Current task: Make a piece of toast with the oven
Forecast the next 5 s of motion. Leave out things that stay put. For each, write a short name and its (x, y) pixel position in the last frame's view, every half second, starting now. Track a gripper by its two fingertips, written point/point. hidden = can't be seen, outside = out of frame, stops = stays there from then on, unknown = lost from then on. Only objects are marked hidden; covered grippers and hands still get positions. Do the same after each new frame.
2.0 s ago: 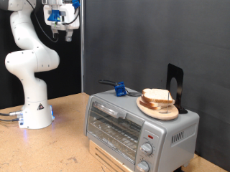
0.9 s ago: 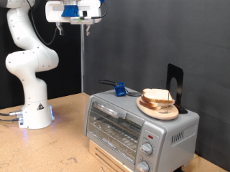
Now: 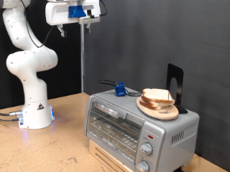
glass oven door: (113, 130) (113, 130) (113, 130) (113, 130) (113, 130) (113, 130) (113, 130) (112, 131) (106, 135) (103, 140) (102, 140)
gripper: (66, 37)/(86, 34) (71, 58)/(93, 54) (70, 62)/(91, 56) (70, 77)/(92, 71) (77, 89)/(99, 83) (80, 91)/(100, 84) (82, 99)/(101, 92) (79, 110)/(98, 104) (65, 123)/(87, 118) (56, 132)/(78, 127) (58, 128)/(80, 121)

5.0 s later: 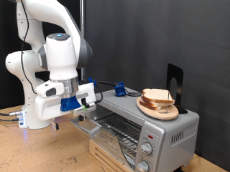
glass oven door: (102, 140) (98, 148) (94, 156) (92, 162) stops
gripper: (58, 128)/(80, 121) (51, 128)/(74, 123) (46, 139)/(71, 134) (42, 147)/(69, 143) (42, 148)/(68, 143) (55, 124)/(76, 111) (58, 96)/(75, 80) (66, 91)/(82, 76) (93, 81)/(101, 70) (103, 73)/(106, 63) (108, 73)/(109, 66)

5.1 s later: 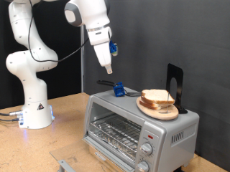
gripper: (110, 72)/(110, 65) (114, 71)/(115, 65) (116, 77)/(116, 71) (116, 86)/(117, 79) (119, 93)/(118, 85) (121, 93)/(120, 85) (121, 91)/(120, 87) (121, 91)/(120, 87) (120, 91)/(120, 86) (123, 91)/(122, 84) (122, 91)/(122, 83)

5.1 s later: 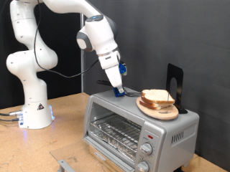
spatula with blue grip block: (121, 89) (121, 89) (121, 89) (122, 86) (122, 82) (123, 78) (107, 78) (88, 88) (87, 90) (89, 83) (88, 82)
gripper: (122, 91)/(121, 83) (119, 93)/(119, 85) (119, 93)/(119, 86) (119, 91)/(119, 87) (120, 87)/(120, 83) (119, 82)/(120, 79) (102, 82)/(105, 78) (80, 92)/(87, 88) (78, 94)/(84, 91) (83, 85)/(86, 83) (83, 86)/(84, 83)

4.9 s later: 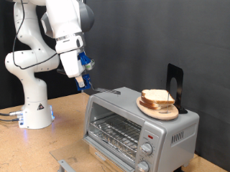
spatula with blue grip block: (88, 82) (89, 81) (97, 76) (100, 81) (104, 85) (110, 87) (111, 85) (113, 84) (114, 83) stops
gripper: (83, 86)/(84, 83) (85, 84)/(86, 81) (92, 80)/(94, 77) (95, 85)/(97, 81) (99, 89)/(101, 85) (105, 90)/(106, 86) (108, 89)/(108, 86) (108, 88)/(109, 85) (109, 87)/(109, 84) stops

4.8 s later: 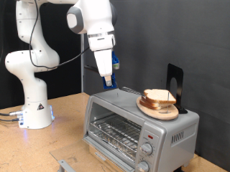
spatula with blue grip block: (115, 82) (117, 82) (118, 84) (119, 85) (119, 86) (120, 86) (122, 87) (126, 89) (129, 91) (133, 91) (136, 92)
gripper: (109, 85)/(109, 82) (110, 85)/(110, 82) (114, 86)/(114, 83) (113, 88)/(113, 84) (111, 90)/(112, 86) (113, 91)/(114, 87) (116, 90)/(117, 86) (119, 92)/(119, 88) (125, 94)/(125, 90) (130, 94)/(129, 90) (132, 96)/(132, 91)

